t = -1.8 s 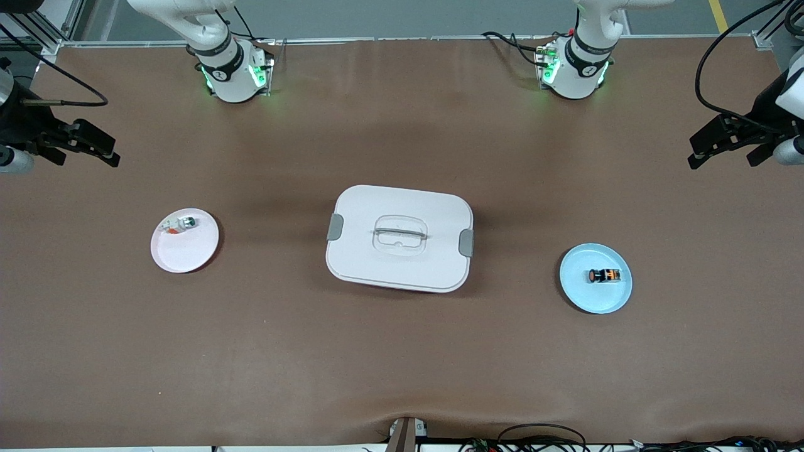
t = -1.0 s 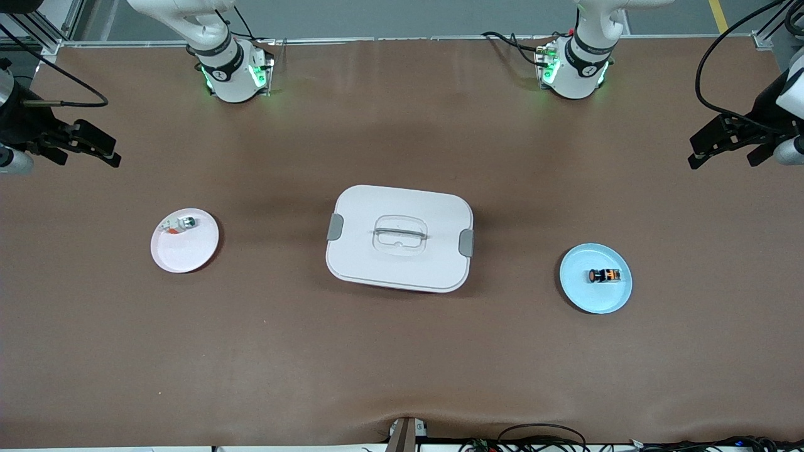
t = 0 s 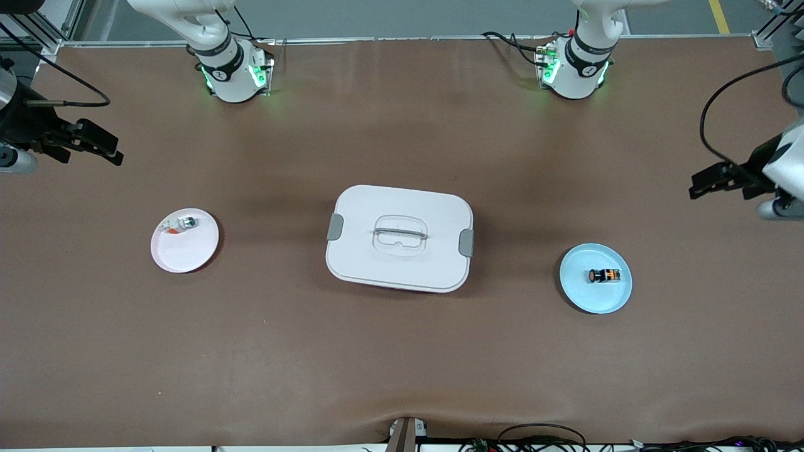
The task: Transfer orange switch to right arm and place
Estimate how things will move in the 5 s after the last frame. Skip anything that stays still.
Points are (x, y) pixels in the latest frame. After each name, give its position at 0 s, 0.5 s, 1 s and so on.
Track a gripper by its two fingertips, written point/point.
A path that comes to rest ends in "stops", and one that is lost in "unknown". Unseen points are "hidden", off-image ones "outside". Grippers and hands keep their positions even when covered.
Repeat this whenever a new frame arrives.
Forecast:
robot's left gripper: (693, 195)/(743, 195) (656, 231)/(699, 233) (627, 257)/(666, 260) (607, 264)/(642, 268) (598, 271)/(632, 275) (593, 274)/(626, 278) (586, 275)/(619, 278) (600, 274)/(625, 275) (628, 267)/(654, 267) (644, 255)/(672, 256) (641, 239)/(672, 238)

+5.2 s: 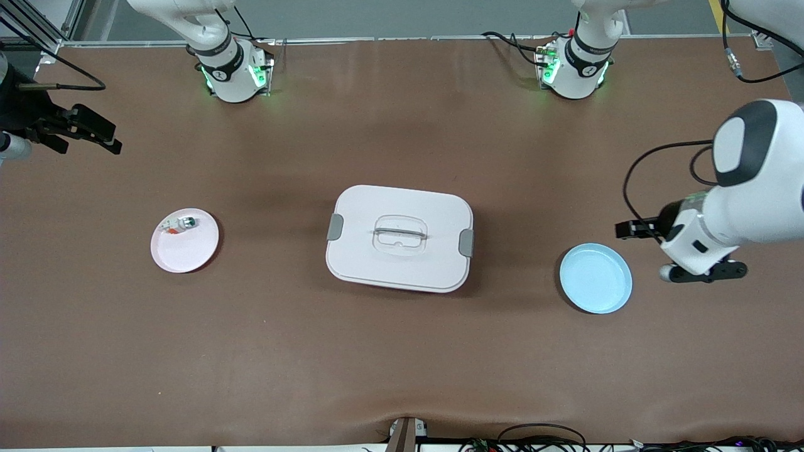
orange and black switch: hidden hidden (456, 153) (408, 154) (349, 160) (318, 162) (309, 162) stops
robot's left gripper: (619, 233)/(651, 230) (546, 207)/(576, 199) (467, 181)/(493, 164) (401, 186)/(408, 154) (333, 190)/(333, 155) (305, 191)/(305, 159) stops
robot's right gripper: (69, 149)/(118, 150) (67, 149)/(117, 149) (67, 149)/(117, 149) (66, 149)/(116, 149) (66, 150)/(116, 149) (73, 155)/(122, 155) (104, 185)/(148, 185) (138, 194)/(177, 188) (195, 186)/(226, 174) (238, 172)/(264, 156) (271, 169)/(300, 152)

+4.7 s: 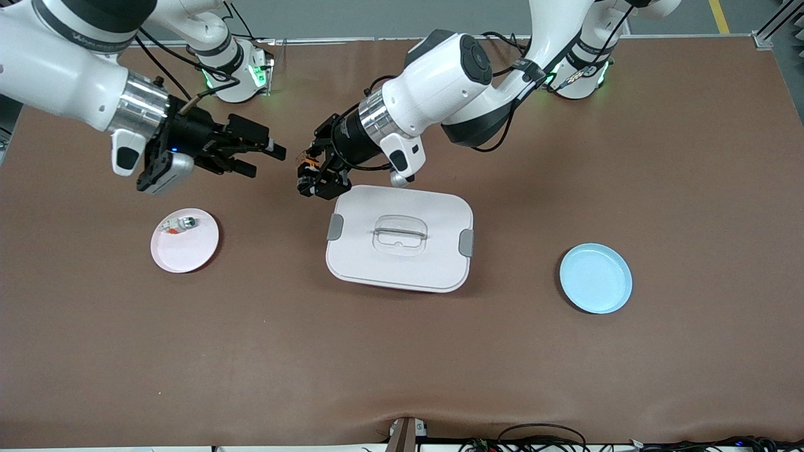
orange and black switch: (308, 162) (308, 162) (309, 163) (308, 163) (305, 161) (304, 159) (304, 159) (295, 173) (260, 190) (204, 195) (184, 200)
robot's left gripper: (303, 193)/(303, 161) (303, 192)/(302, 161) (303, 193)/(303, 161) (303, 193)/(303, 162) (302, 192)/(302, 161) (300, 188)/(300, 157) (300, 189)/(301, 158) (302, 192)/(302, 150) (328, 219)/(324, 176) (417, 273)/(409, 230) (509, 281)/(514, 243)
robot's right gripper: (256, 172)/(284, 156) (282, 170)/(312, 152) (285, 173)/(316, 152) (284, 179)/(315, 159) (284, 180)/(315, 160) (294, 176)/(317, 161) (303, 171)/(317, 162) (299, 176)/(312, 167) (252, 190)/(266, 177) (195, 198)/(207, 183) (167, 205)/(176, 189)

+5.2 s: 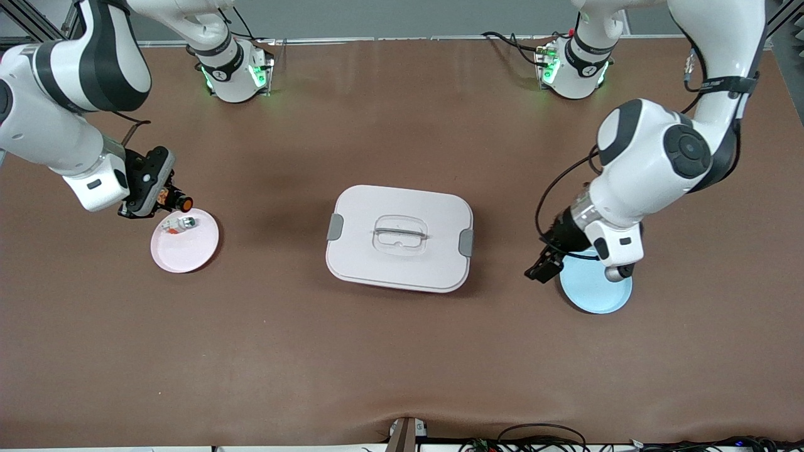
orange and black switch: (180, 202) (176, 214) (174, 228) (175, 235) (179, 239) (183, 242) (186, 245) stops
robot's left gripper: (529, 275)/(543, 242) (564, 263)/(593, 244) (564, 263)/(593, 244) (573, 263)/(605, 248) (576, 264)/(609, 252) (576, 264)/(609, 252) (590, 268)/(629, 263) (599, 264)/(640, 260) (599, 264)/(640, 260) (628, 250)/(672, 249) (656, 238)/(703, 236)
robot's right gripper: (168, 209)/(176, 192) (163, 220)/(169, 205) (158, 237)/(163, 223) (171, 244)/(175, 231) (174, 247)/(178, 233) (176, 251)/(180, 238) (179, 253)/(183, 240) (181, 255)/(185, 242) (171, 267)/(180, 237) (164, 259)/(175, 227) (154, 250)/(171, 221)

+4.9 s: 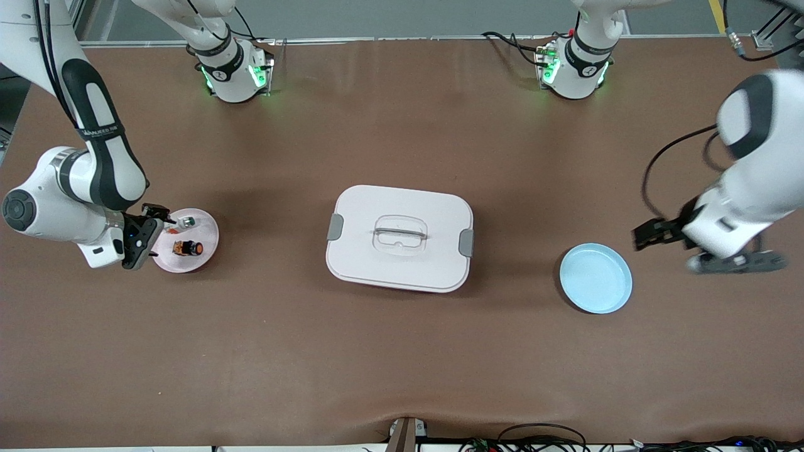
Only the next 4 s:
robot's left gripper: (640, 245)/(686, 244) (693, 197)/(747, 195) (694, 201)/(747, 199) (697, 190)/(751, 187) (698, 189)/(752, 186) (698, 189)/(752, 186) (695, 185)/(749, 183) (695, 185)/(749, 183) (690, 178)/(743, 175)
robot's right gripper: (154, 252)/(171, 223) (150, 232)/(172, 205) (133, 209)/(162, 185) (119, 189)/(155, 167) (83, 174)/(122, 152) (49, 165)/(92, 146) (66, 159)/(113, 147) (68, 161)/(118, 155) (67, 157)/(118, 153)

